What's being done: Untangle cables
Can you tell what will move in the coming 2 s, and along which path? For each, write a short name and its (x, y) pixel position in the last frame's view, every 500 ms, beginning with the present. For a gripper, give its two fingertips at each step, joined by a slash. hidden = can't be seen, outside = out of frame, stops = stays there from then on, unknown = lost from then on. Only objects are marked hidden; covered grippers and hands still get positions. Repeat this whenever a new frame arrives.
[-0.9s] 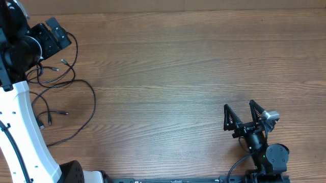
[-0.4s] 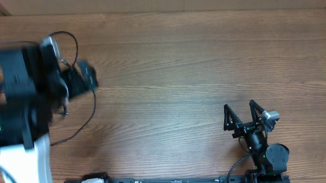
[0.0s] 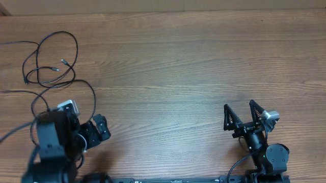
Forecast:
robot's left gripper: (77, 130)/(104, 118) (82, 103)/(109, 100) (88, 107)/(115, 107) stops

